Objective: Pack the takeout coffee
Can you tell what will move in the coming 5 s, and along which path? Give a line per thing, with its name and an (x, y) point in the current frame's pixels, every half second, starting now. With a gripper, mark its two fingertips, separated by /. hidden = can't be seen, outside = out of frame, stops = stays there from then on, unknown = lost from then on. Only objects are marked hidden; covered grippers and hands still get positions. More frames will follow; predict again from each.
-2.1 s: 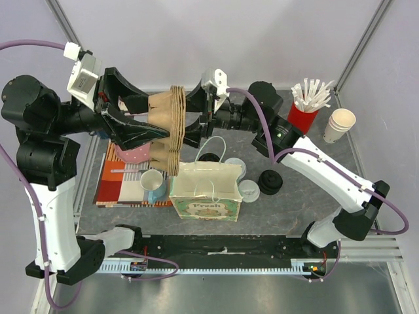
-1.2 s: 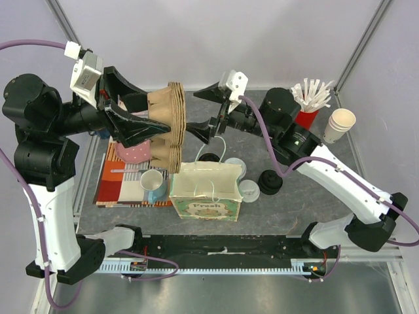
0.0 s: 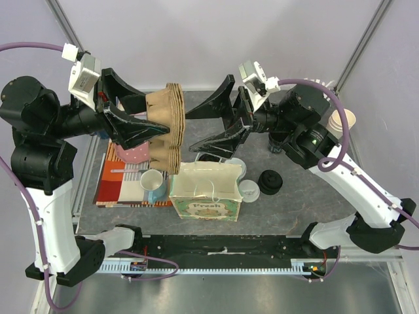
stack of cardboard cup carriers: (166, 129) (166, 128) (166, 128) (166, 127) (166, 125) (164, 121) (163, 119) (164, 121) (164, 122) (163, 120) (161, 117)
single cardboard cup carrier: (172, 129) (172, 128) (172, 128) (173, 127) (176, 125) (178, 121) (176, 120) (175, 121) (176, 122) (179, 120) (183, 115)
robot's left gripper: (165, 104)/(169, 125) (166, 104)/(169, 125) (166, 103)/(169, 124) (165, 103)/(169, 123) (165, 101)/(169, 121) (163, 98)/(167, 119) (162, 96)/(167, 116) (162, 98)/(167, 118) (162, 98)/(168, 118) (162, 98)/(167, 119) (160, 93)/(166, 114)
robot's right gripper: (190, 145)/(185, 115) (185, 137)/(182, 112) (181, 132)/(178, 121) (183, 133)/(182, 124) (184, 129)/(183, 124) (191, 122)/(191, 120) (185, 122)/(185, 116) (180, 128)/(178, 111) (181, 126)/(180, 116) (186, 121)/(186, 119) (193, 108)/(193, 108)

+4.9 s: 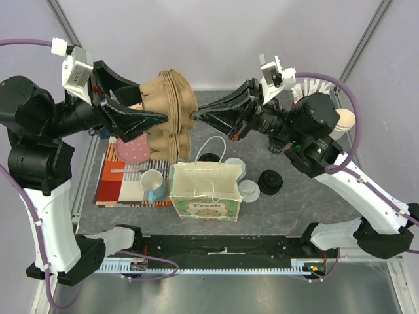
stack of cardboard cup carriers: (162, 117) (159, 118) (158, 119) (158, 120) (159, 122) (159, 125) (161, 125) (163, 122) (165, 119) stops
single cardboard cup carrier: (182, 116) (190, 109) (203, 97) (251, 96) (331, 122) (338, 165) (328, 186) stops
robot's left gripper: (161, 94)/(167, 114) (159, 94)/(165, 115) (158, 95)/(164, 117) (158, 95)/(164, 117) (160, 97)/(165, 120) (161, 102)/(165, 129) (164, 99)/(167, 125) (165, 98)/(168, 124) (167, 95)/(170, 120) stops
robot's right gripper: (192, 109)/(192, 109) (207, 99)/(207, 99) (224, 88)/(224, 88) (260, 77)/(260, 77) (340, 114)/(340, 114) (324, 153)/(324, 153) (308, 167)/(328, 163) (321, 115)/(351, 117) (239, 124)/(247, 99) (197, 159)/(189, 118) (172, 144)/(167, 115)

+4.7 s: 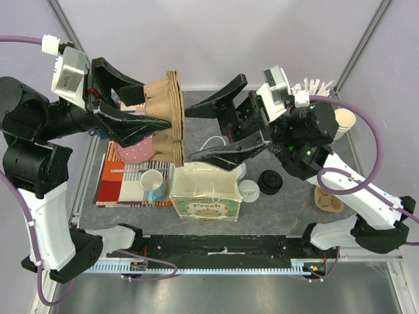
stack of cardboard cup carriers: (165, 118) (164, 116) (165, 112) (183, 102) (220, 79) (244, 81) (246, 92) (248, 102) (249, 107) stops
robot's left gripper: (167, 94)/(170, 119) (166, 93)/(170, 118) (161, 85)/(170, 110) (133, 65)/(159, 81) (127, 64)/(156, 78) (132, 70)/(159, 84) (133, 77)/(160, 93) (136, 76)/(162, 94) (149, 90)/(171, 106) (161, 114)/(180, 126) (161, 114)/(179, 127)
robot's right gripper: (188, 152)/(180, 111) (167, 133)/(166, 126) (167, 123)/(167, 122) (176, 107)/(176, 107) (213, 77)/(213, 76) (236, 80)/(236, 80) (236, 103)/(237, 102) (232, 110)/(246, 101) (249, 80)/(272, 71) (311, 140)/(337, 139) (310, 173)/(324, 171)

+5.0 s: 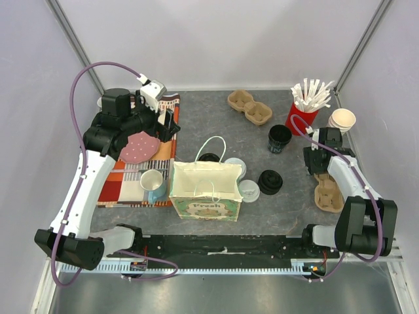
single cardboard cup carrier: (328, 186) (330, 183) (320, 162) (292, 111) (254, 102) (214, 105) (195, 101) (194, 93) (197, 94) (198, 97) (199, 101)
robot's left gripper: (161, 114)/(179, 127) (161, 114)/(179, 127) (162, 115)/(180, 127) (165, 91)/(180, 106) (150, 75)/(168, 90) (159, 94)/(169, 100) (164, 97)/(164, 97) (162, 87)/(162, 87) (164, 88)/(164, 88) (167, 91)/(167, 91) (169, 96)/(169, 96)
robot's right gripper: (310, 173)/(324, 171) (313, 177)/(317, 176) (330, 163)/(330, 163) (301, 108)/(301, 108) (205, 121)/(205, 121) (184, 122)/(184, 122) (173, 137)/(179, 109) (185, 117)/(211, 98) (172, 95)/(203, 86) (183, 88)/(211, 82) (189, 89)/(205, 86)

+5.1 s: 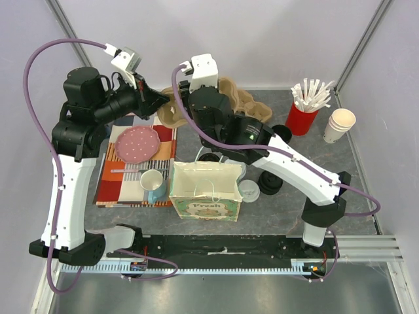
single cardboard cup carrier: (199, 102) (220, 109) (251, 109) (268, 105) (276, 102) (279, 99) (281, 96) (272, 87) (260, 77) (248, 67) (230, 74)
green and cream paper bag: (206, 190) (206, 190) (206, 190) (206, 190) (203, 181) (199, 164) (195, 146) (197, 131) (200, 115) (203, 100) (201, 100)
robot's left gripper: (169, 97)/(169, 97) (171, 99)/(181, 110) (177, 118)/(184, 135) (193, 149)/(193, 170) (193, 171)/(193, 171) (191, 174)/(191, 174) (171, 145)/(171, 145) (151, 97)/(151, 97) (172, 76)/(172, 76) (188, 80)/(188, 80) (188, 86)/(188, 86)
robot's right gripper: (190, 91)/(204, 88) (211, 97)/(225, 95) (248, 94)/(263, 93) (270, 90)/(283, 90) (267, 91)/(280, 90) (264, 93)/(277, 92) (273, 88)/(287, 87) (280, 73)/(294, 72) (271, 60)/(284, 57) (247, 56)/(258, 50) (224, 69)/(232, 64)

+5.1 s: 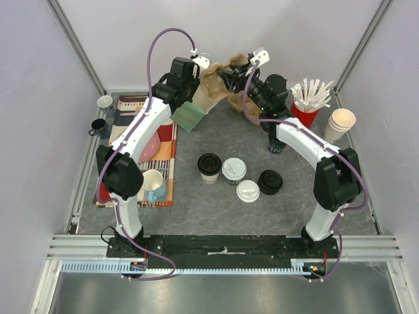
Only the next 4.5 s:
single cardboard cup carrier: (225, 78) (216, 101) (223, 96) (233, 68) (230, 82) (221, 96) (216, 101) stops
green and cream paper bag: (199, 101) (201, 101) (198, 100) (204, 98) (204, 91) (204, 99) (206, 100) (205, 102) (209, 100) (217, 98)
robot's left gripper: (188, 91)/(188, 91) (192, 95)/(192, 95) (187, 99)/(187, 99) (189, 92)/(189, 92) (191, 81)/(191, 81) (194, 97)/(194, 97) (195, 94)/(195, 94) (196, 97)/(196, 97) (199, 93)/(199, 93) (200, 93)/(200, 93)
robot's right gripper: (219, 72)/(227, 67) (215, 96)/(222, 91) (218, 91)/(225, 85) (229, 61)/(236, 57) (226, 76)/(232, 72) (216, 91)/(222, 85) (214, 92)/(221, 87) (208, 98)/(215, 94) (208, 96)/(215, 91) (212, 91)/(219, 87)

